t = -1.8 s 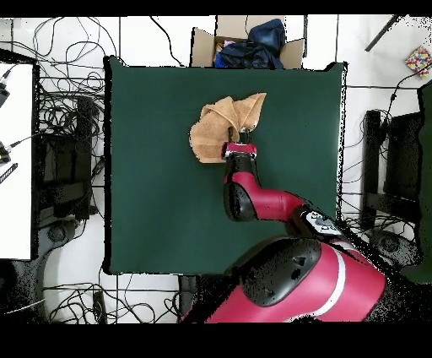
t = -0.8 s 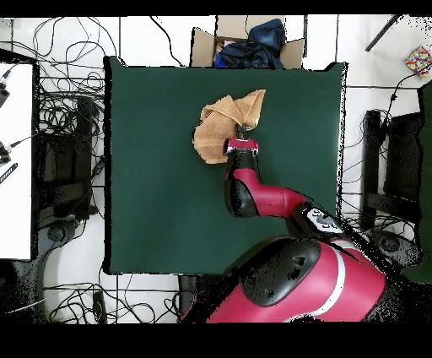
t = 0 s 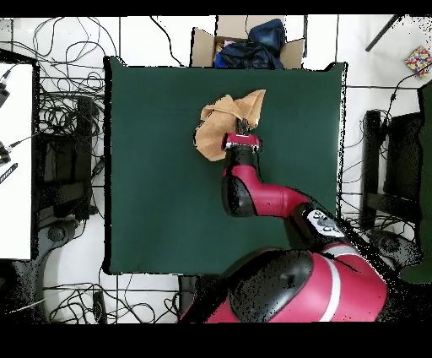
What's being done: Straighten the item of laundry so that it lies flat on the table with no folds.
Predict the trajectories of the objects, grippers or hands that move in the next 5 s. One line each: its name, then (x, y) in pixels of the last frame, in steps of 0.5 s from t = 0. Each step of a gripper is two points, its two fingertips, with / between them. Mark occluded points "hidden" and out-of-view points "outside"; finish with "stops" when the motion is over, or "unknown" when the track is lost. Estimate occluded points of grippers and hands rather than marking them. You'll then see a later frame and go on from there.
tan towel: (226, 125) (229, 124) (237, 132) (247, 142) (256, 157) (257, 178) (249, 193) (238, 201) stops
gripper: (238, 120)/(238, 120) (229, 114)/(229, 114) (236, 125)/(236, 125) (245, 143)/(245, 143) (256, 175)/(256, 175) (274, 190)/(274, 190) (301, 201)/(301, 201) (323, 209)/(323, 209) (321, 204)/(321, 204) (287, 189)/(287, 189) (244, 181)/(244, 181)

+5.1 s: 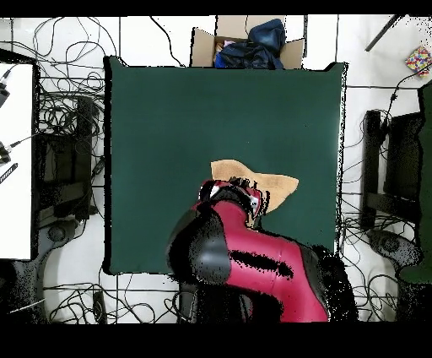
gripper: (242, 179)/(242, 179) (238, 174)/(241, 175) (231, 171)/(246, 174) (222, 174)/(238, 177) (212, 146)/(227, 152) (227, 128)/(242, 136) (239, 131)/(252, 140) (233, 143)/(245, 152) (220, 155)/(232, 163) (216, 162)/(228, 170) (218, 177)/(229, 184)

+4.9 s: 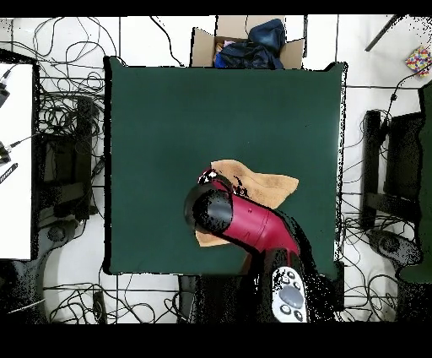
gripper: (218, 172)/(230, 179) (217, 186)/(229, 193) (217, 177)/(228, 184) (203, 170)/(215, 176) (193, 159)/(205, 164) (200, 161)/(211, 166) (204, 165)/(214, 170) (210, 167)/(210, 167) (209, 167)/(209, 167) (209, 169)/(209, 169) (212, 171)/(212, 171)

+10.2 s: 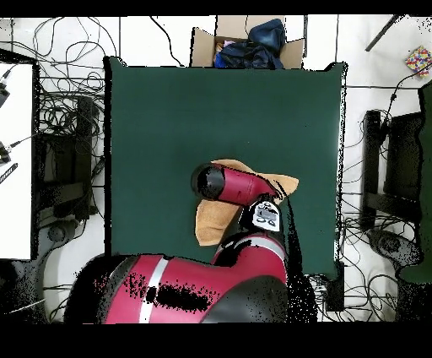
tan towel: (238, 201) (238, 201) (238, 201) (238, 201) (238, 199) (231, 190) (225, 183) (225, 183) (224, 180) (218, 170) (214, 165)
gripper: (222, 174)/(222, 174) (222, 173)/(222, 173) (222, 173)/(222, 173) (222, 173)/(222, 173) (220, 171)/(220, 171) (206, 155)/(206, 155) (200, 147)/(200, 147) (200, 147)/(200, 147) (199, 143)/(199, 143) (192, 132)/(192, 132) (184, 126)/(184, 126)

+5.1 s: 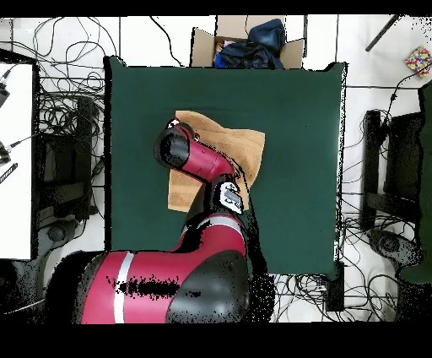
gripper: (185, 126)/(185, 126) (185, 125)/(185, 125) (185, 125)/(185, 125) (178, 122)/(178, 122) (169, 121)/(169, 121) (163, 125)/(172, 132) (169, 136)/(178, 143) (167, 125)/(178, 133) (150, 124)/(163, 134) (149, 163)/(163, 175) (173, 163)/(188, 175)

